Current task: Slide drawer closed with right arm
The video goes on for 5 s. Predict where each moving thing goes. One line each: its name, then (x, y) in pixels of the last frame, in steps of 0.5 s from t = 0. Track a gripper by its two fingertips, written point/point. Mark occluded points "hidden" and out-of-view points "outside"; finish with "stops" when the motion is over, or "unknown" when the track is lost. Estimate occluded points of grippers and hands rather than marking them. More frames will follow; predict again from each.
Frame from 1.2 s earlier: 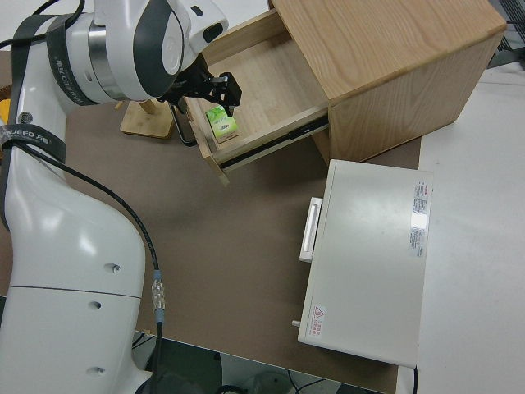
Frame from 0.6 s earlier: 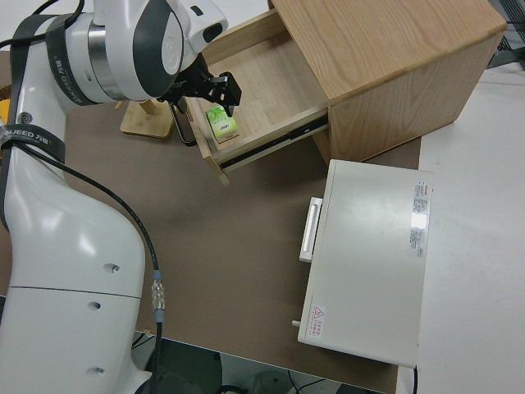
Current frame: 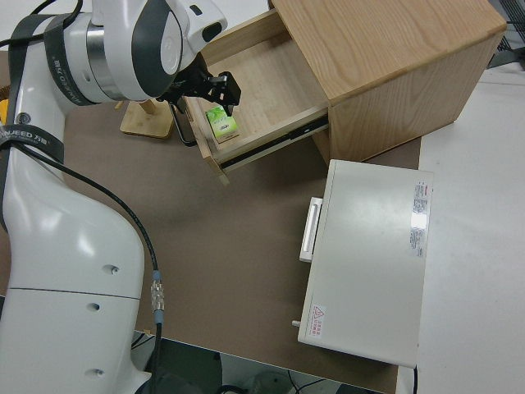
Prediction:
black robot gripper: (230, 116)/(183, 112) (222, 116)/(190, 114) (214, 117)/(196, 116) (204, 118)/(200, 118) (166, 122)/(162, 121) (130, 126)/(127, 126) (136, 139)/(132, 140) (146, 146)/(143, 148) (161, 147)/(158, 149) (176, 148)/(173, 150) (183, 144)/(180, 147)

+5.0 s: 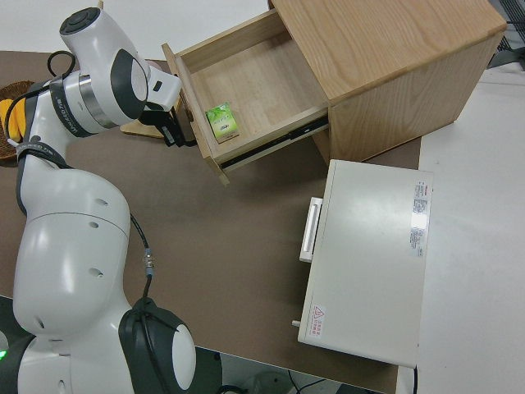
wooden drawer with black handle: (248, 94) (273, 83) (298, 72) (323, 61) (337, 55) (345, 52) (347, 50) (354, 48) stops
small green box: (221, 122) (248, 110) (274, 98) (299, 87) hidden hidden hidden hidden hidden hidden hidden
black robot gripper: (183, 144)/(180, 147) (208, 133)/(205, 135) (234, 121)/(229, 124) (259, 110)/(254, 113) (277, 107)/(272, 111) (286, 106)/(281, 109) (289, 106)/(284, 109) (296, 105)/(291, 108) (289, 101)/(284, 103) (229, 106)/(225, 109) (196, 111)/(188, 113)

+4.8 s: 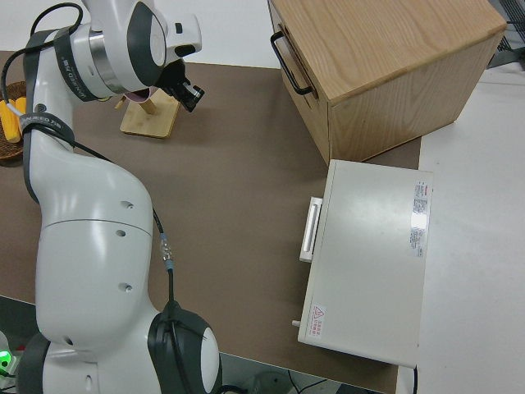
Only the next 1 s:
black robot gripper: (194, 109)/(189, 112) (200, 115)/(186, 115) (207, 121)/(183, 118)

